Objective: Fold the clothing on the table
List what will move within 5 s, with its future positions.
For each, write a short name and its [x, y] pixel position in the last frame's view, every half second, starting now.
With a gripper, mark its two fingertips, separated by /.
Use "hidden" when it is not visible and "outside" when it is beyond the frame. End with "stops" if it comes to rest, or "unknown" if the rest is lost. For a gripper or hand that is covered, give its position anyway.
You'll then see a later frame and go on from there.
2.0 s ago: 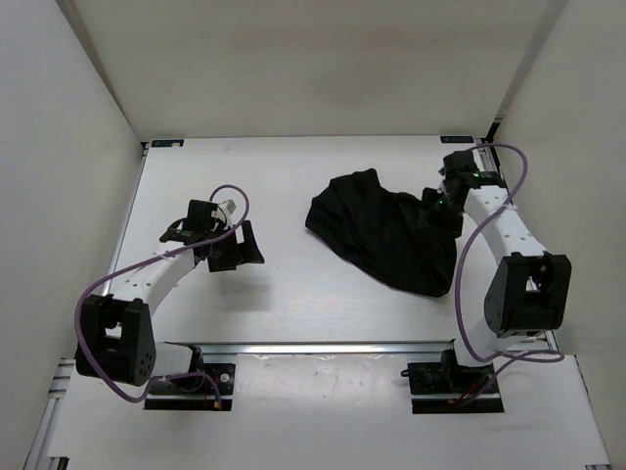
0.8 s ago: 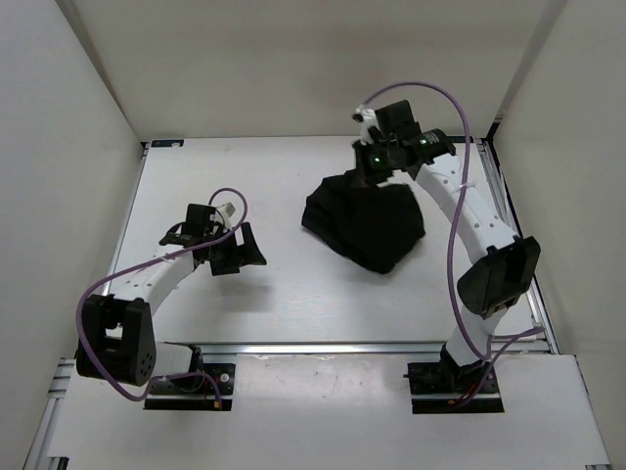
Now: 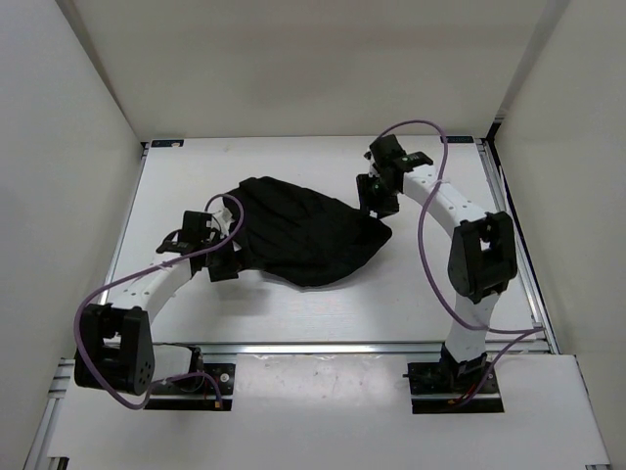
robot's left gripper: [238, 275]/[263, 266] [279, 240]/[279, 240] [320, 248]/[320, 248] [310, 248]/[310, 248] [312, 252]/[312, 252] [302, 245]/[302, 245] [298, 243]/[298, 243] [298, 244]/[298, 244] [295, 242]/[295, 242] stops
robot's right gripper: [361, 218]/[376, 217] [364, 226]/[381, 226] [363, 239]/[370, 240] [368, 237]/[378, 240] [373, 247]/[382, 255] [366, 237]/[374, 245] [368, 239]/[377, 247] [370, 251]/[377, 258] [371, 243]/[379, 251] [370, 244]/[378, 252] [370, 257]/[370, 257]

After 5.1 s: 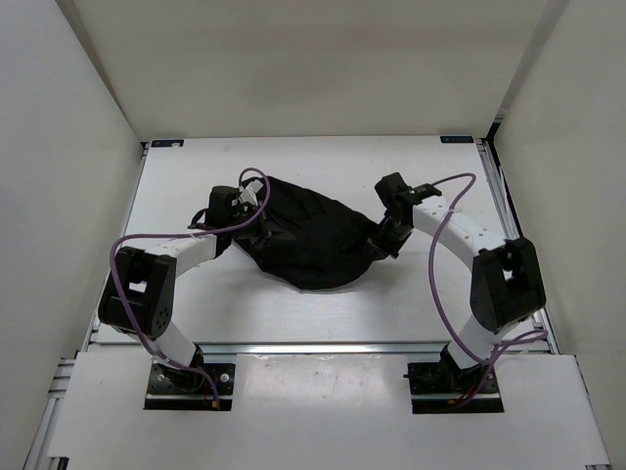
black pleated skirt: [304, 234] [310, 244] [311, 243] [315, 247] [310, 244] [306, 242] stops
robot's left gripper: [296, 238]/[296, 238] [359, 248]/[359, 248] [365, 281]/[365, 281] [368, 249]/[368, 249] [364, 275]/[364, 275] [319, 251]/[319, 251] [267, 226]/[267, 226] [253, 218]/[253, 218] [288, 216]/[289, 215] [339, 236]/[340, 236] [359, 244]/[359, 244]
robot's right gripper: [370, 260]/[370, 260] [377, 272]/[377, 272] [374, 261]/[374, 261] [378, 272]/[378, 272] [376, 268]/[376, 268] [384, 259]/[384, 259] [394, 258]/[394, 258] [394, 248]/[394, 248] [375, 252]/[375, 252] [357, 238]/[357, 238] [350, 236]/[350, 236]

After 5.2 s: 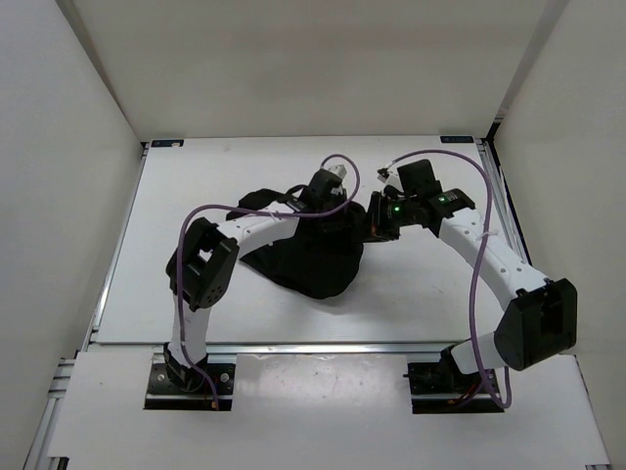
black pleated skirt: [303, 245] [306, 243] [307, 243] [306, 242] [305, 240] [300, 228] [295, 223] [300, 240] [308, 237] [309, 208] [312, 182]
robot's left gripper: [352, 226]/[352, 226] [307, 186]/[307, 186] [312, 226]/[328, 231] [319, 238]/[335, 246] [312, 242]/[328, 252] [313, 242]/[313, 242] [280, 188]/[280, 188] [264, 246]/[264, 246] [237, 251]/[248, 246] [256, 253]/[266, 248] [260, 249]/[270, 245]
robot's right gripper: [352, 239]/[352, 239] [363, 251]/[363, 251] [361, 248]/[361, 248] [359, 245]/[359, 245] [360, 245]/[360, 245] [368, 240]/[368, 240] [374, 230]/[374, 230] [376, 244]/[376, 244] [405, 267]/[405, 267] [354, 182]/[354, 182] [348, 188]/[348, 188]

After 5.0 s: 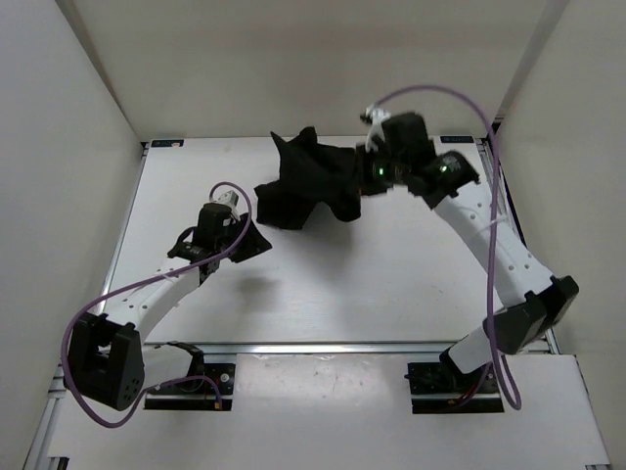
black pleated skirt: [311, 181] [330, 198] [351, 219] [365, 237] [364, 233] [364, 232] [364, 230] [365, 229] [365, 229] [365, 229] [371, 229]
robot's left gripper: [260, 249]/[270, 245] [261, 254]/[272, 249] [259, 253]/[270, 248] [308, 232]/[309, 232] [306, 236]/[315, 239] [315, 238]/[323, 242] [318, 231]/[328, 232] [278, 203]/[289, 200] [308, 213]/[315, 213] [322, 251]/[322, 251] [331, 239]/[331, 239]
robot's right gripper: [348, 188]/[348, 188] [364, 242]/[364, 242] [401, 218]/[401, 218] [413, 282]/[413, 282] [410, 277]/[410, 277] [411, 274]/[411, 274] [411, 274]/[411, 274] [411, 276]/[411, 276] [411, 270]/[411, 270] [410, 271]/[410, 271] [409, 275]/[409, 275]

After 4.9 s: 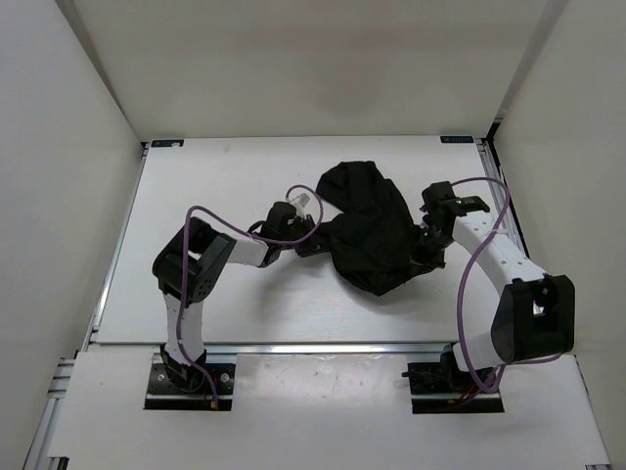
black pleated skirt: [371, 229] [371, 229] [372, 229] [379, 232] [389, 237] [387, 238] [388, 238] [387, 235] [369, 202] [315, 204] [324, 215]
robot's left gripper: [333, 248]/[333, 248] [322, 227]/[322, 227] [334, 231]/[334, 231] [339, 222]/[339, 222] [299, 182]/[299, 182] [322, 191]/[331, 188] [326, 220]/[337, 217] [341, 229]/[341, 229] [312, 163]/[312, 163] [290, 165]/[290, 165] [273, 170]/[273, 170]
robot's right gripper: [409, 275]/[409, 275] [409, 276]/[409, 276] [408, 276]/[408, 276] [411, 282]/[411, 282] [416, 292]/[416, 292] [411, 293]/[411, 293] [414, 292]/[414, 292] [415, 295]/[415, 295] [420, 245]/[420, 245] [413, 207]/[413, 207] [425, 192]/[425, 192]

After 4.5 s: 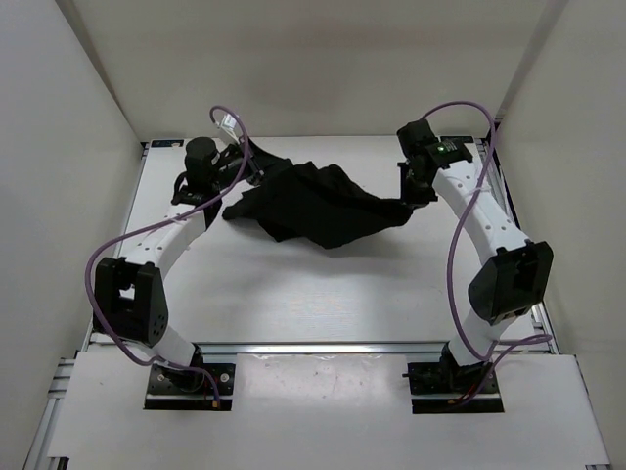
black pleated skirt: [315, 204] [324, 214] [333, 225] [342, 212] [344, 230] [345, 259] [343, 267] [343, 268] [343, 269] [343, 270] [344, 263]
robot's left gripper: [291, 162]/[291, 162] [273, 169]/[273, 169] [276, 230]/[276, 230] [285, 164]/[285, 164] [268, 150]/[268, 150] [273, 290]/[273, 290] [267, 291]/[267, 291] [266, 296]/[266, 296] stops
robot's right gripper: [413, 207]/[413, 207] [426, 188]/[426, 188] [414, 259]/[414, 259] [411, 168]/[411, 168] [415, 180]/[415, 180] [408, 300]/[408, 300] [406, 300]/[417, 304] [400, 339]/[410, 344] [394, 325]/[402, 330] [390, 337]/[398, 341] [392, 338]/[392, 338]

